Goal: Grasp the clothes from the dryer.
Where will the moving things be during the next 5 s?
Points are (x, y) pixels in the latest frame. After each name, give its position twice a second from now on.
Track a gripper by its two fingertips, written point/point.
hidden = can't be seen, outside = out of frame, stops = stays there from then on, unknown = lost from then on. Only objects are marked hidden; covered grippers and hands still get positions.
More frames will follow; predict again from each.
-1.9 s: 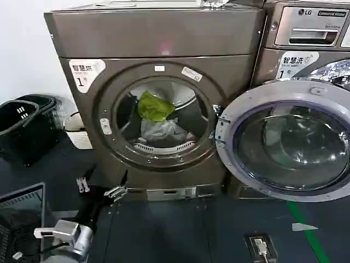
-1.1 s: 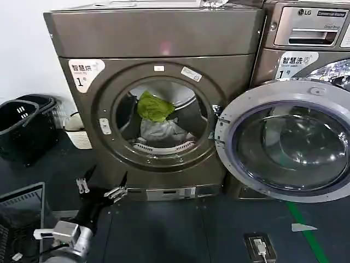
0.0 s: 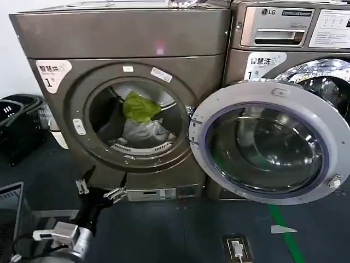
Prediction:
gray garment: (146, 133) (143, 133) (142, 135) (142, 141) (142, 148) (140, 156) (140, 164) (140, 168) stops
left gripper: (95, 165)/(126, 172) (94, 165)/(125, 172) (94, 165)/(125, 172) (94, 165)/(126, 171) (94, 166)/(125, 172) (95, 166)/(126, 172) (95, 164)/(126, 171) (100, 161)/(130, 167) (112, 146)/(140, 152) (125, 130)/(149, 136) (135, 122)/(155, 130)

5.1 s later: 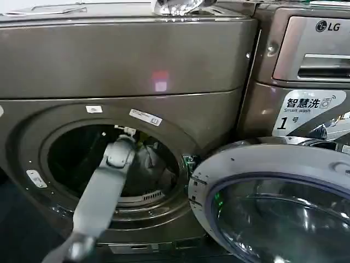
gray garment: (140, 168) (140, 168) (140, 168) (140, 168) (140, 169) (140, 170) (141, 171) (145, 172) (148, 172) (151, 173) (154, 173)
left gripper: (137, 121)/(156, 129) (138, 127)/(154, 135) (144, 138)/(143, 155) (148, 148)/(140, 169) (149, 157)/(142, 180) (149, 162)/(142, 184) (148, 165)/(142, 185) (150, 172)/(146, 183) (153, 176)/(151, 181) (157, 174)/(156, 178) (160, 174)/(158, 177)

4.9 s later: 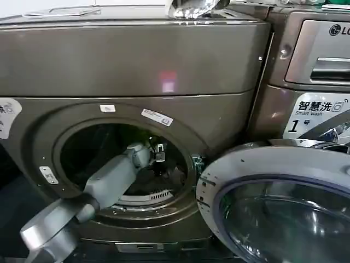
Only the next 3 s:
gray garment: (154, 173) (154, 173) (149, 168) (144, 159) (140, 156) stops
left gripper: (159, 175)/(157, 178) (162, 169)/(161, 173) (157, 156)/(159, 158) (142, 141)/(145, 142) (138, 137)/(141, 138) stops

